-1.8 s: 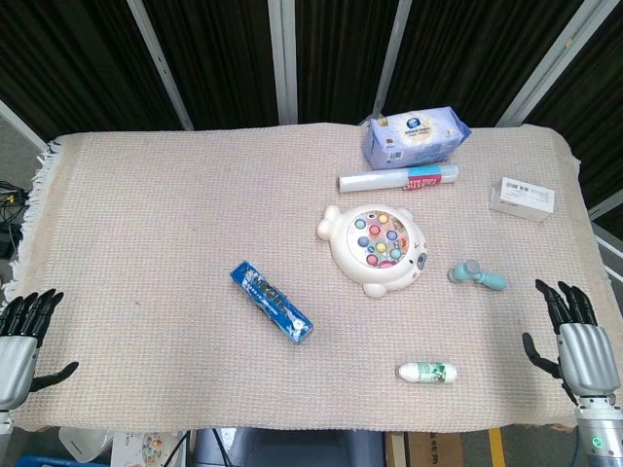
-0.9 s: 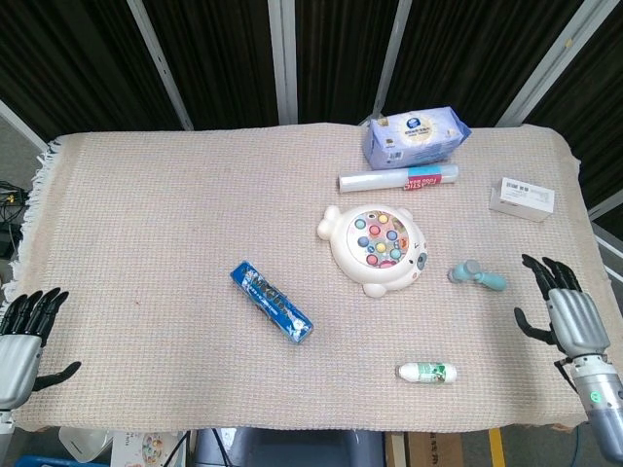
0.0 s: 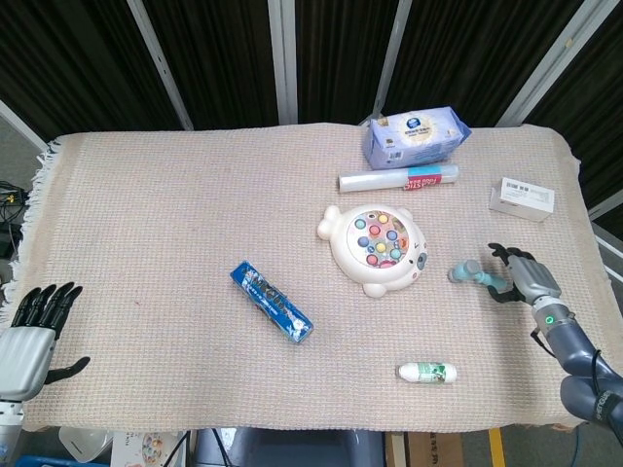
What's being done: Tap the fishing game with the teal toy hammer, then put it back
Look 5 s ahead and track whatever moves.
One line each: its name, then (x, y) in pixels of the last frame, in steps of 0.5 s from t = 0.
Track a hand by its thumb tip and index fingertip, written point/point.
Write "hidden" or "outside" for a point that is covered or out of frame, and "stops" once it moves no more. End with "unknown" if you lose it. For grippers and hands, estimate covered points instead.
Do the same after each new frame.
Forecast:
teal toy hammer: (476, 275) (476, 275) (476, 275) (476, 275) (476, 275) (476, 275) (476, 272) (473, 271) (462, 257) (441, 247) (409, 244)
right robot hand: (490, 287)/(490, 245) (481, 287)/(478, 257) (478, 285)/(476, 261) (477, 283)/(478, 262) (476, 283)/(477, 263) (475, 282)/(477, 263) (476, 277)/(479, 264) (474, 275)/(477, 264) (462, 263)/(465, 250) (443, 252)/(443, 239) (411, 248)/(407, 237)

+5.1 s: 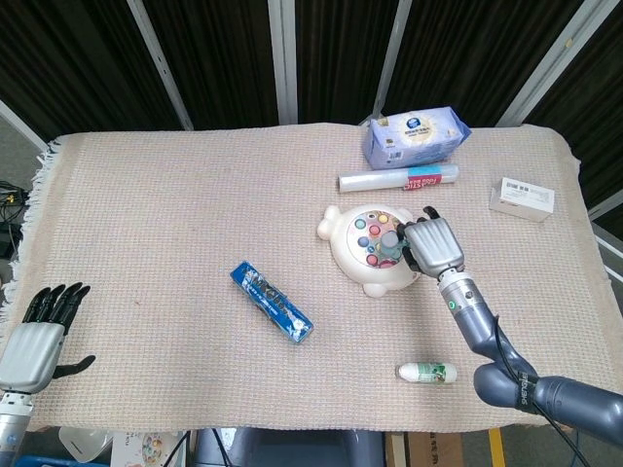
teal toy hammer: (403, 244) (406, 247) (401, 241) (397, 240) (394, 240) (421, 245) (453, 257) (469, 269) (473, 274) (475, 282) (475, 283)
right robot hand: (405, 248)/(400, 237) (409, 250)/(404, 239) (405, 245)/(400, 234) (401, 244)/(396, 233) (398, 243)/(392, 232) (424, 249)/(421, 237) (456, 261)/(455, 250) (470, 274)/(471, 263) (473, 279)/(475, 267) (475, 290)/(473, 274) (476, 291)/(470, 265)

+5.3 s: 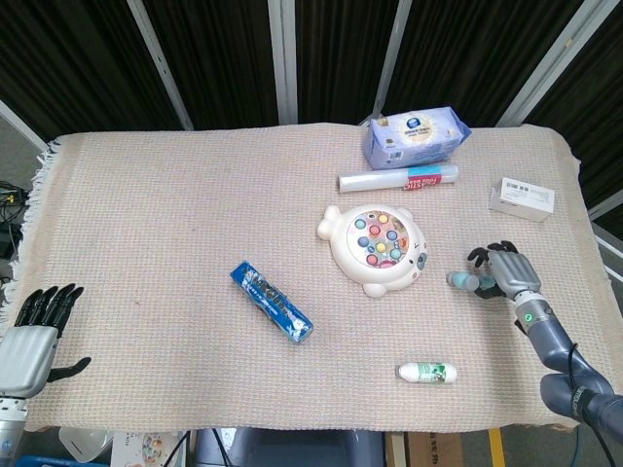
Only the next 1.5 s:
right robot hand: (476, 290)/(469, 258) (474, 286)/(468, 255) (474, 285)/(469, 248) (480, 288)/(477, 238)

